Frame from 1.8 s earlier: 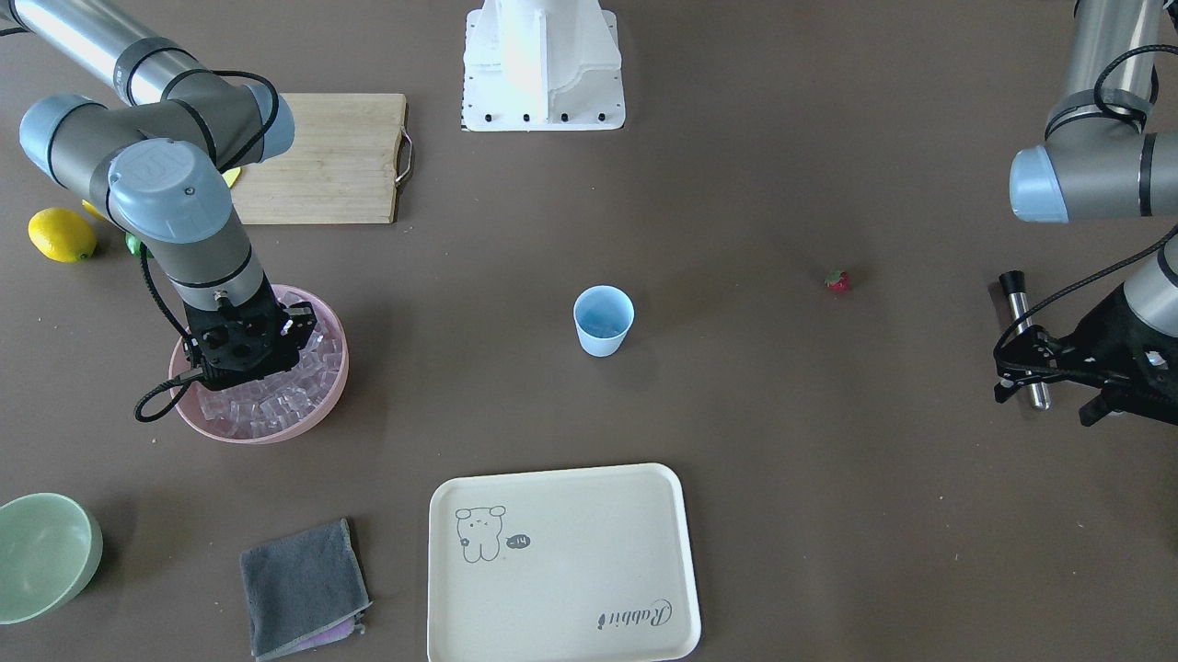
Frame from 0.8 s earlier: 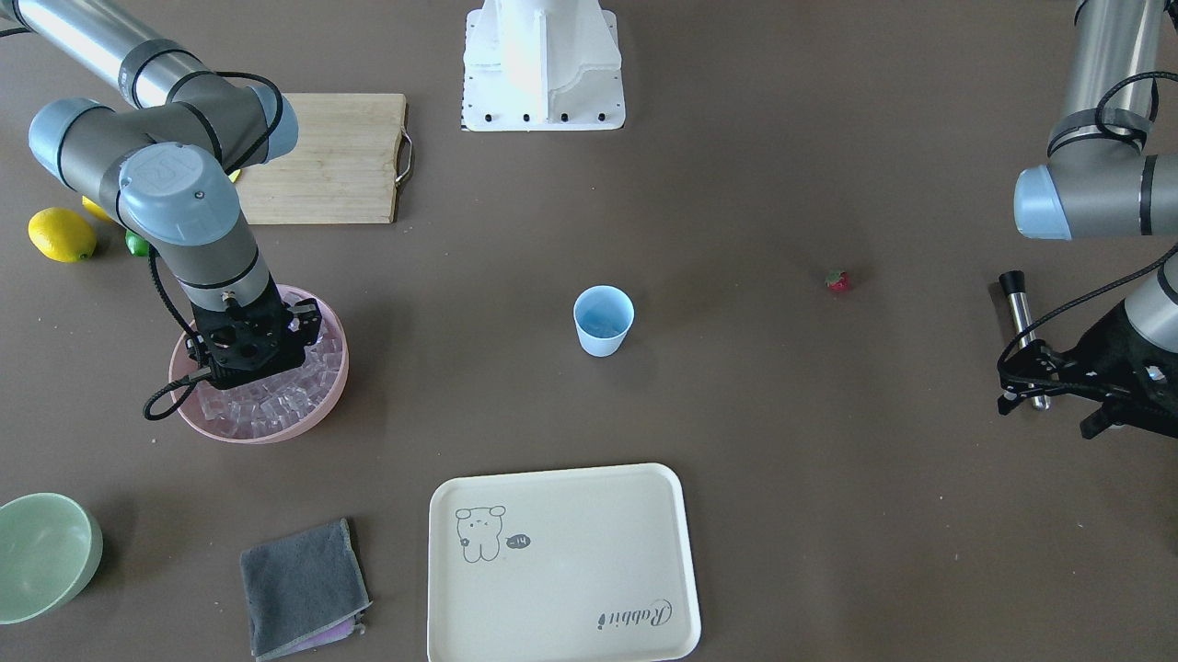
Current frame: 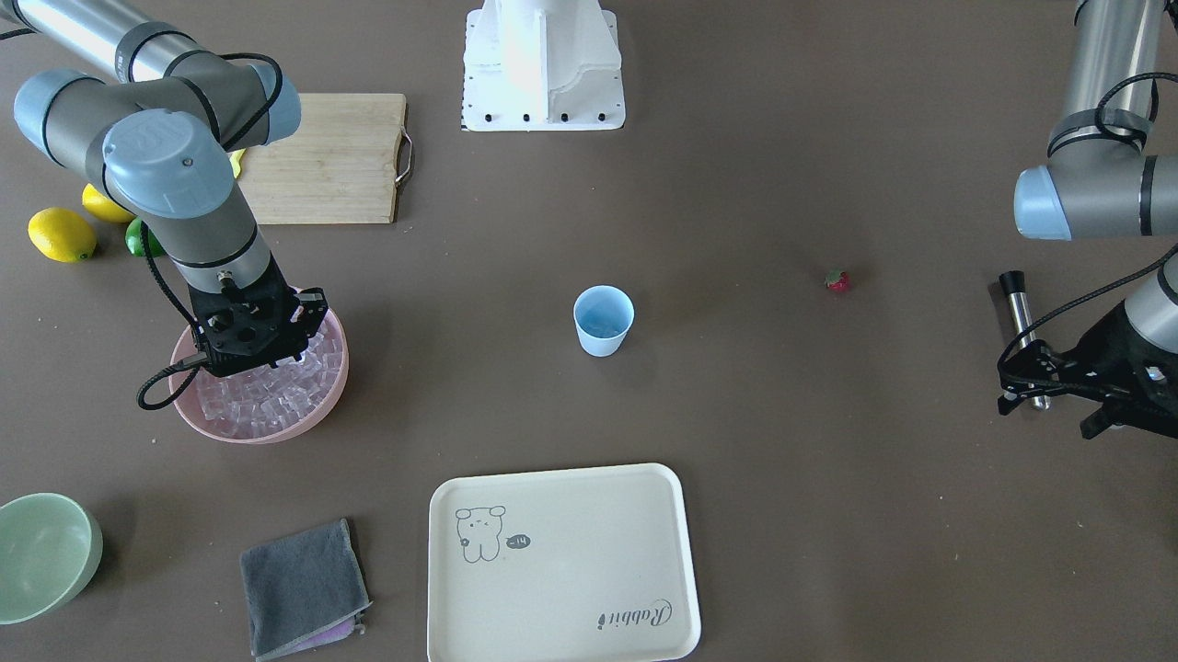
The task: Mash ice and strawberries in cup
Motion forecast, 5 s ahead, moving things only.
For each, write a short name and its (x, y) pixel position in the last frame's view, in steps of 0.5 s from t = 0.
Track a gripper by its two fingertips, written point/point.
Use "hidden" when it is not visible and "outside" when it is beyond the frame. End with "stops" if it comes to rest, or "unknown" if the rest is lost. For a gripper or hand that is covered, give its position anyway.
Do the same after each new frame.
clear ice cube: (285, 359) (425, 304) (530, 272) (565, 290) (599, 308) (605, 314) stops
robot's left gripper: (1081, 432)/(1003, 408) (1078, 429)/(1001, 406) (1076, 422)/(998, 398) (1064, 416)/(988, 393) (1053, 416)/(978, 393) (1052, 415)/(976, 391) (1021, 380)/(947, 354) (926, 331)/(863, 309) (904, 330)/(842, 311) (893, 309)/(833, 291) (883, 296)/(825, 281)
robot's right gripper: (298, 356)/(279, 361) (399, 307)/(379, 312) (579, 279)/(560, 282) (617, 324)/(599, 326) (616, 326)/(598, 328) (618, 316)/(593, 320) (549, 338)/(476, 346) (230, 354)/(129, 374) outside outside outside

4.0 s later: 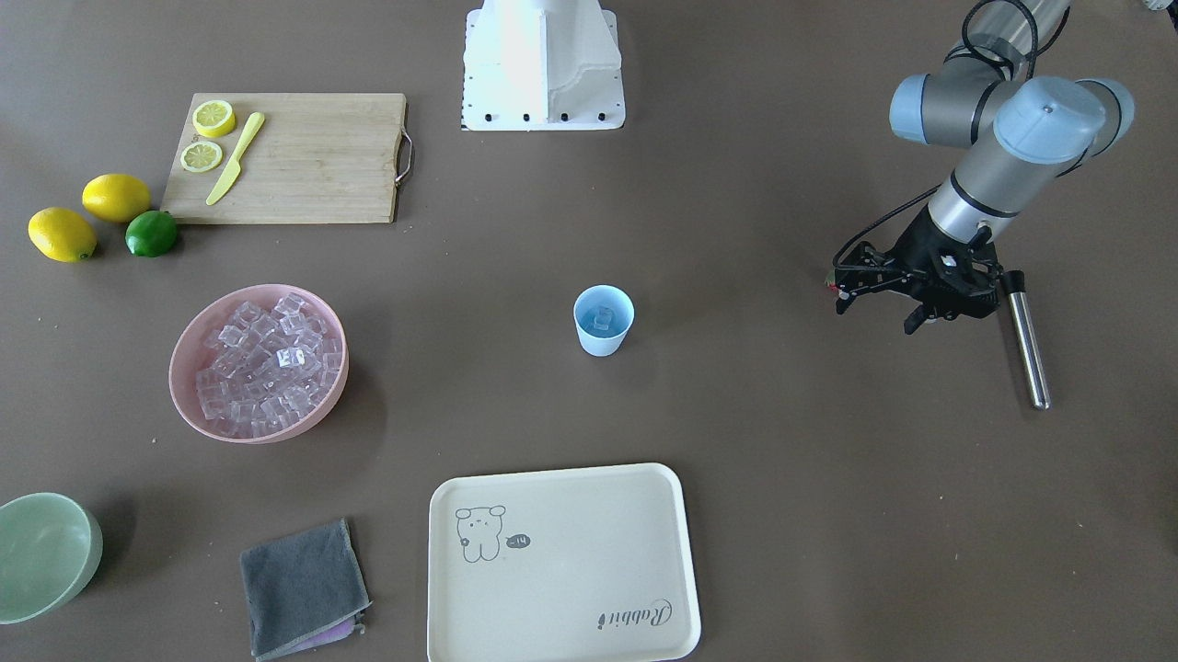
small red strawberry: (837, 281) (837, 281) (837, 281) (837, 281) (837, 281) (838, 281) (840, 281) (835, 279) (824, 275) (782, 268) (694, 264)
robot's left gripper: (903, 328)/(840, 309) (893, 307)/(833, 289) (882, 295)/(824, 281) (864, 285)/(808, 276) (869, 283)/(812, 277) (876, 287)/(820, 281) (874, 289)/(822, 285) (857, 287)/(821, 284) (837, 281)/(814, 279) (810, 273)/(786, 270) (678, 267)/(650, 265)

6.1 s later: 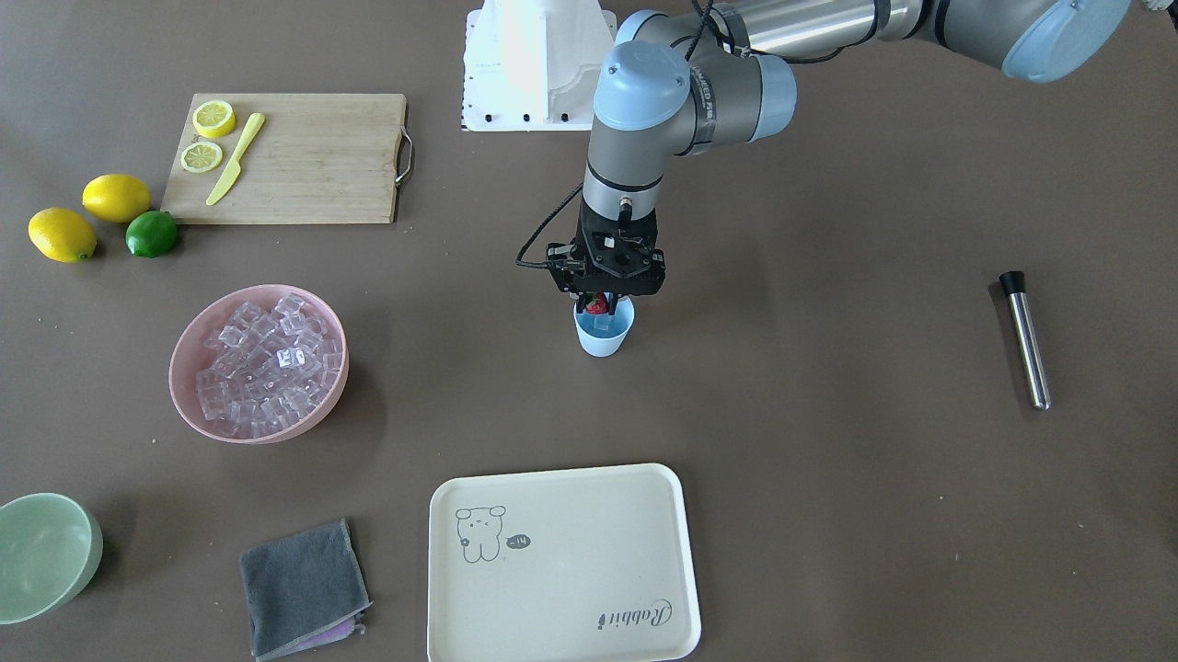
robot's left gripper: (609, 309)/(582, 307) (623, 313)/(588, 310) (748, 323)/(676, 321) (1053, 365)/(969, 363) (1158, 395)/(1082, 390) (1130, 388)/(1063, 385) (1091, 384)/(1027, 381) (1083, 380)/(1021, 377) (1069, 375)/(1008, 371) (1070, 375)/(1009, 372) (1050, 377)/(1009, 374)

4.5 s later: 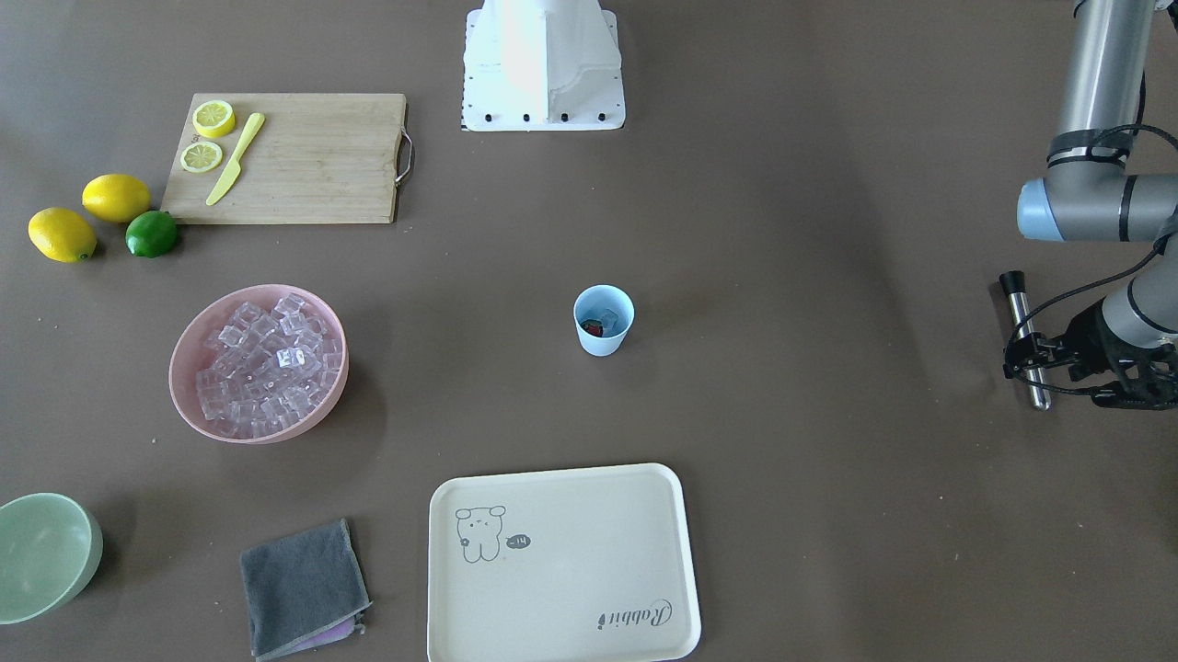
steel muddler with black tip: (1025, 340) (1021, 342) (1014, 344) (935, 345) (856, 345) (754, 329) (633, 297) (592, 284) (593, 276) (595, 281) (593, 292)
robot's left gripper: (1070, 375)/(1009, 371) (1052, 377)/(1008, 373) (1030, 383)/(1011, 381) (1004, 411)/(984, 408) (928, 421)/(903, 416) (742, 348)/(715, 340) (634, 314)/(606, 306) (596, 292)/(567, 285) (606, 283)/(580, 278) (602, 286)/(577, 281) (601, 295)/(574, 291)

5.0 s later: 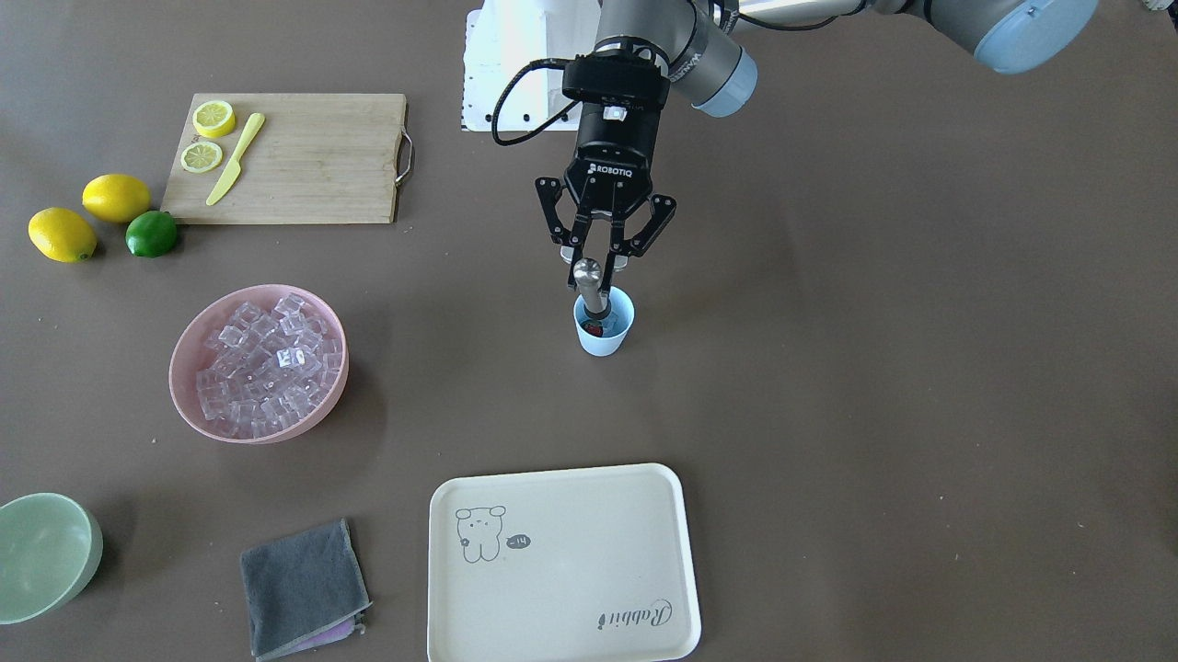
steel muddler with black tip: (593, 292) (597, 303) (600, 312) (598, 315) (597, 318) (599, 319) (599, 319) (600, 320) (599, 321) (605, 318) (661, 314)
robot's left gripper: (601, 296)/(574, 291) (610, 314)/(585, 310) (606, 317)/(582, 313) (600, 318)/(576, 315) (606, 329)/(581, 323) (605, 326)/(580, 319) (614, 330)/(590, 324) (610, 330)/(587, 324) (612, 336)/(589, 331) (609, 327)/(585, 322) (667, 346)/(641, 338)

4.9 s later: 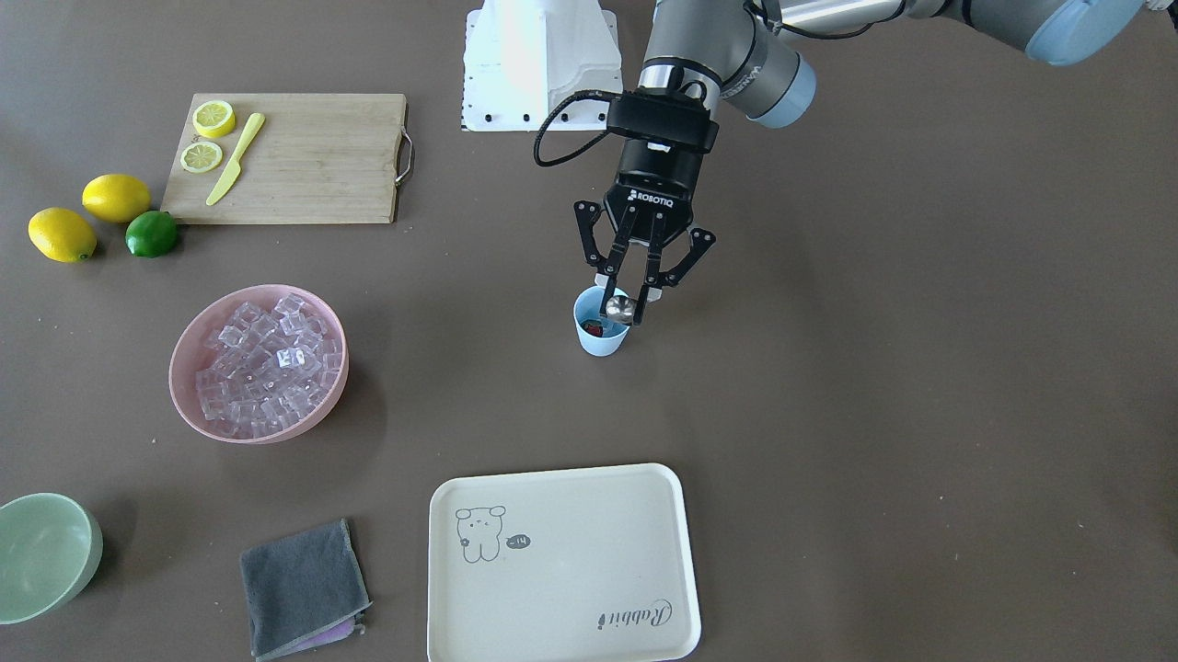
steel muddler with black tip: (618, 309) (794, 328) (969, 347) (1054, 357) (1047, 358) (1039, 358) stops
robot's left gripper: (636, 328)/(610, 321) (836, 399)/(809, 393) (1023, 401)/(1000, 398) (1091, 394)/(1070, 392) (1088, 380)/(1067, 378) (1098, 377)/(1052, 373) (1163, 368)/(1098, 359) outside outside outside outside

